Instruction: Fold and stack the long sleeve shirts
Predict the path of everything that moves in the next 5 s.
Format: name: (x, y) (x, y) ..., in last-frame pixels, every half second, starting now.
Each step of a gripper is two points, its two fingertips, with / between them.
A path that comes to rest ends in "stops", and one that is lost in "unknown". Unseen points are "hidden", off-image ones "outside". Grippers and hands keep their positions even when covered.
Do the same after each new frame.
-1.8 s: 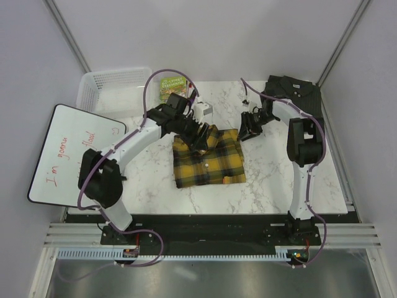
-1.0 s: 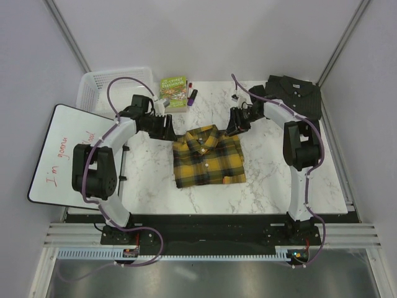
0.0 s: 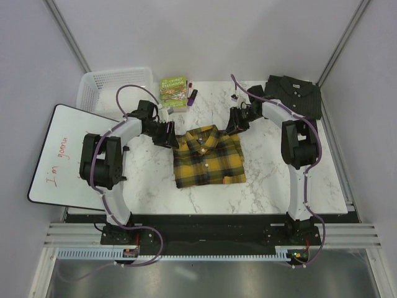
robot's left gripper: (171, 147)/(178, 147) (176, 146)/(176, 146) (177, 139)/(177, 139) (178, 138)/(178, 138) (177, 135)/(177, 135) (168, 136)/(174, 137) (188, 165)/(193, 164) (177, 168)/(182, 164) (213, 161)/(217, 176) (229, 173)/(228, 182) (234, 177)/(234, 177)
robot's right gripper: (225, 134)/(227, 135) (226, 135)/(226, 135) (233, 126)/(233, 126) (235, 134)/(235, 134) (234, 130)/(234, 130) (235, 129)/(241, 131) (220, 161)/(224, 161) (234, 168)/(238, 171) (249, 154)/(257, 157) (250, 157)/(258, 163) (247, 157)/(255, 165)

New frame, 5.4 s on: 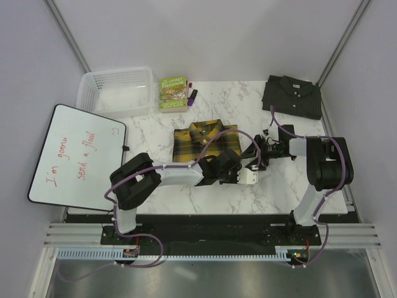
yellow plaid shirt: (207, 150) (207, 149) (207, 149) (209, 149) (226, 126) (243, 103) (254, 94) (265, 84) (276, 81) (288, 89) (292, 97)
robot's left gripper: (234, 174)/(234, 174) (234, 168)/(234, 168) (235, 165)/(235, 165) (231, 162)/(232, 167) (197, 148)/(203, 161) (181, 155)/(189, 169) (177, 158)/(187, 174) stops
robot's right gripper: (239, 158)/(245, 167) (232, 159)/(238, 168) (227, 149)/(232, 157) (229, 151)/(229, 151) (249, 116)/(249, 116) (257, 95)/(257, 95) (268, 81)/(268, 81) (281, 75)/(281, 75) (285, 68)/(285, 68) (305, 84)/(305, 84) (308, 97)/(315, 101)

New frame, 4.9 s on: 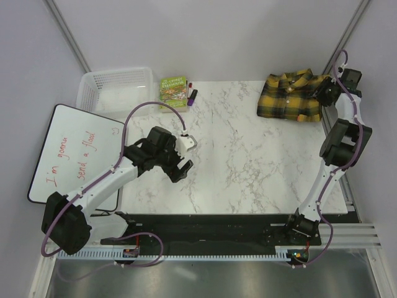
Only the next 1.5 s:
robot's left gripper: (175, 159)/(186, 175) (173, 161)/(185, 175) (169, 154)/(181, 164) (160, 148)/(173, 152)
robot's right gripper: (309, 96)/(314, 100) (314, 96)/(332, 100) (303, 111)/(317, 113) (271, 131)/(288, 127)

